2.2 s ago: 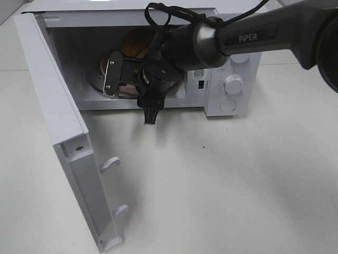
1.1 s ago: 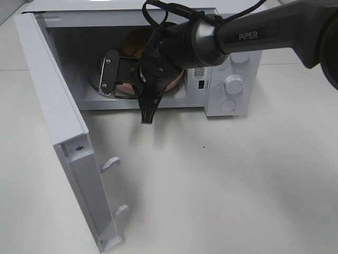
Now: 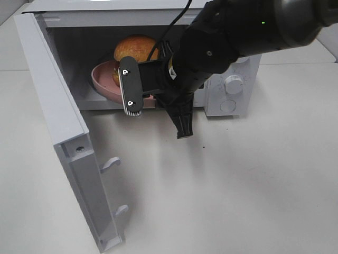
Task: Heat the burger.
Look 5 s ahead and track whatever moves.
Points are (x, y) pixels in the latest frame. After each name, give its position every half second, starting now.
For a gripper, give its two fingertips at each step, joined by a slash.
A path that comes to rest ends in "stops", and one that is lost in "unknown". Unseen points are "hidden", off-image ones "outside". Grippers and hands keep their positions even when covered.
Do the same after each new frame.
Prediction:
pink plate: (135, 83) (166, 108) (211, 133) (260, 137) (309, 135) (318, 143) (324, 148) (324, 151) stops
burger: (137, 62) (166, 86) (211, 108) (266, 114) (322, 116) hidden (335, 133) stops
right gripper: (156, 93)/(157, 99) (195, 118)/(197, 125) (247, 145)/(248, 153) (287, 152)/(288, 160) (324, 154)/(325, 162) (313, 159)/(313, 166) (307, 162)/(307, 169) (306, 162)/(294, 184) (317, 137)/(306, 137) (331, 107)/(325, 75) outside

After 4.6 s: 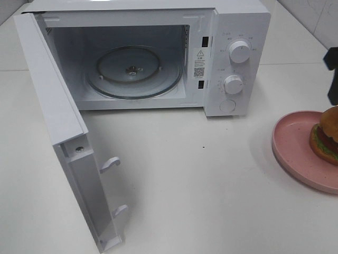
white microwave door: (67, 126) (67, 126) (67, 126) (67, 126) (67, 126) (67, 126) (67, 126) (67, 126) (80, 113) (102, 90) (124, 68)
left gripper: outside outside outside outside outside outside outside (27, 114)/(19, 96) (61, 109)/(55, 94) (117, 100)/(115, 90) (172, 91)/(174, 86)

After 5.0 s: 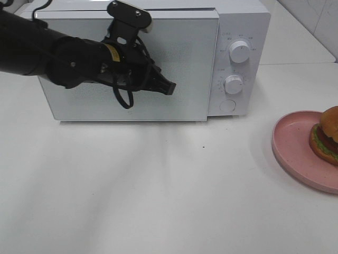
left gripper: (172, 91)/(174, 86) (195, 80)/(197, 76) (167, 62)/(170, 56) (128, 41)/(132, 35) outside outside outside outside outside outside outside

